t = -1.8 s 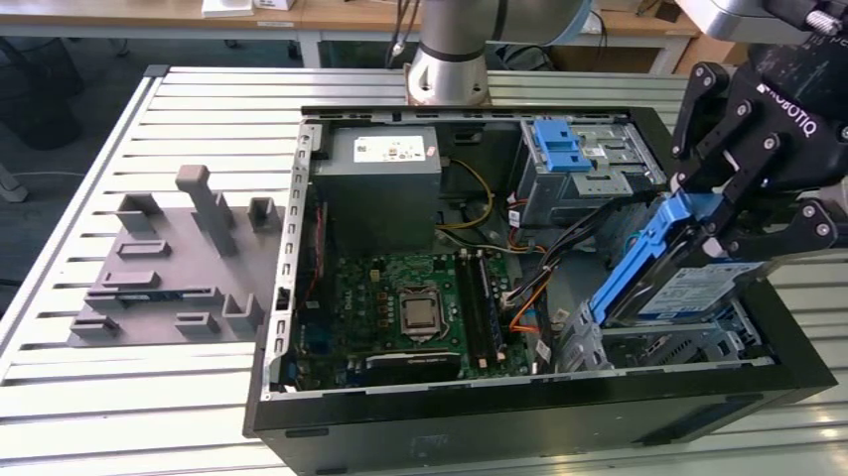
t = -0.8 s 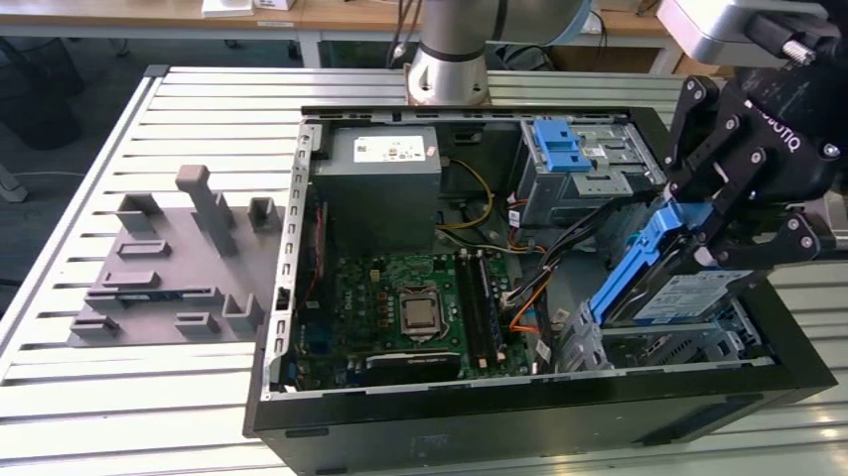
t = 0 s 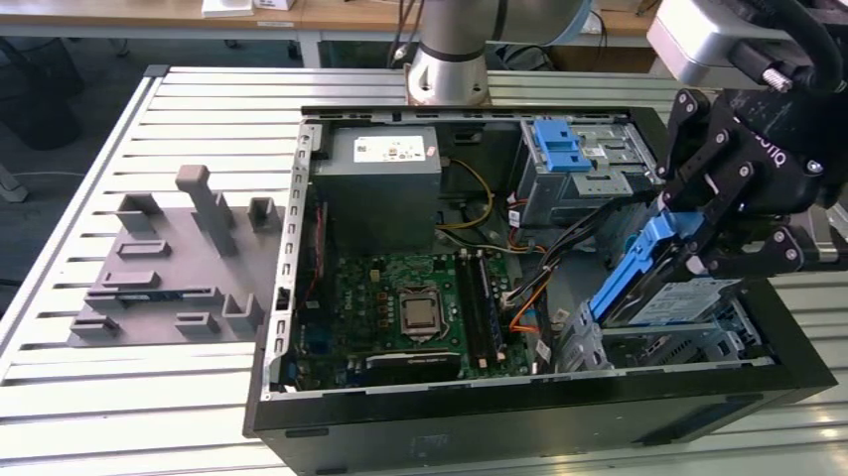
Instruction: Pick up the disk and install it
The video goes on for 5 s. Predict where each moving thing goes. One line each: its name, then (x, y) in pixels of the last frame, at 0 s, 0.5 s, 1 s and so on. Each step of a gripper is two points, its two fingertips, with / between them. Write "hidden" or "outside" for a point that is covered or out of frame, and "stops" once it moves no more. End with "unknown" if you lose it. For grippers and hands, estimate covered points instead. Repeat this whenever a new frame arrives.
hard drive in blue caddy: (666, 287) (664, 290) (662, 293) (661, 294) (661, 294) (660, 296) (656, 302) (650, 312) (644, 322) stops
gripper: (658, 241)/(673, 273) (654, 246)/(669, 277) (650, 251)/(665, 282) (649, 253)/(663, 284) (649, 254)/(663, 285) (647, 256)/(660, 287) (645, 258)/(659, 289) (644, 257)/(659, 292) (642, 251)/(662, 297) (644, 258)/(658, 292) (648, 270)/(652, 280)

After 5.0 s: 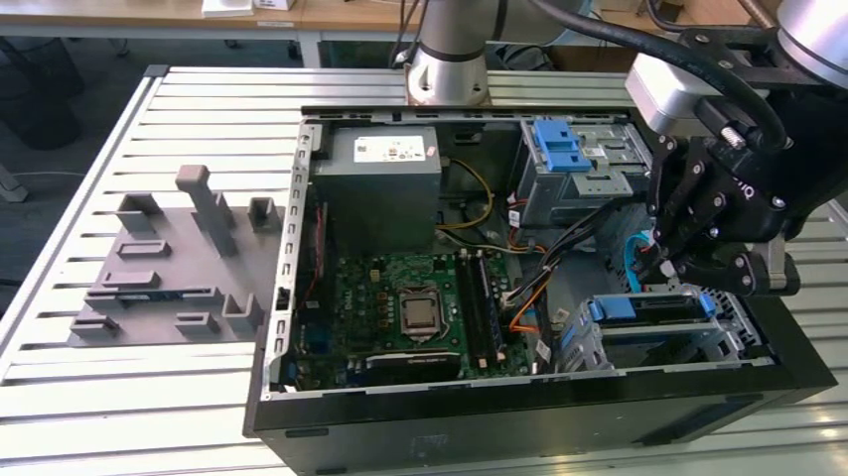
gripper: (648, 270)/(652, 280) (650, 275)/(650, 276) (649, 277)/(649, 277) (652, 276)/(653, 277) (654, 275)/(654, 276) (655, 272)/(655, 273) (660, 270)/(660, 271) (664, 268)/(665, 268) (668, 266)/(669, 267) stops

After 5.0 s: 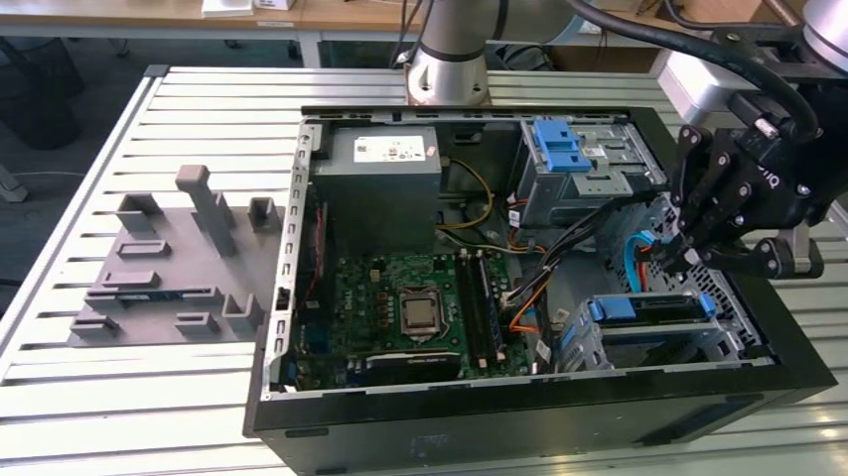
gripper: (674, 264)/(674, 265) (675, 262)/(676, 263) (676, 258)/(677, 259) (678, 254)/(678, 255) (680, 251)/(680, 251) (681, 247)/(681, 248) (683, 243)/(683, 244) (684, 240)/(684, 240) (685, 236)/(685, 237) (686, 232)/(686, 232) (687, 227)/(687, 228)

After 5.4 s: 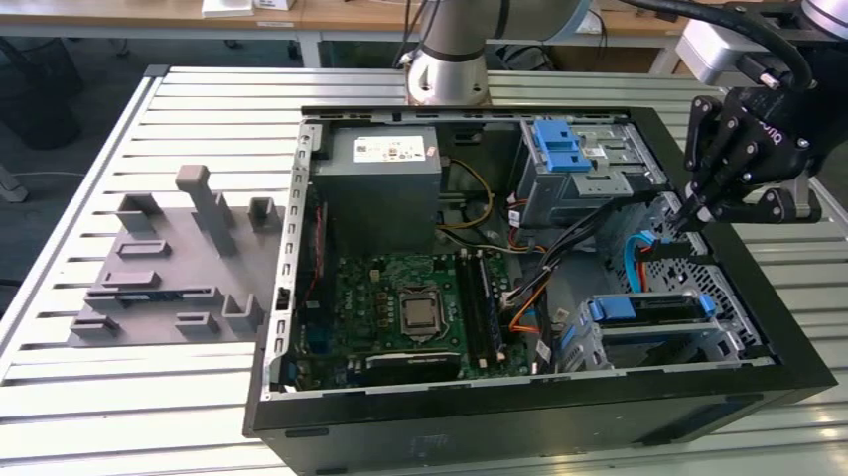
gripper: (687, 225)/(687, 226) (687, 224)/(687, 225) (687, 224)/(687, 225) (687, 224)/(687, 225) (688, 227)/(689, 228) (687, 227)/(691, 234) (685, 230)/(693, 243) (684, 231)/(692, 245) stops

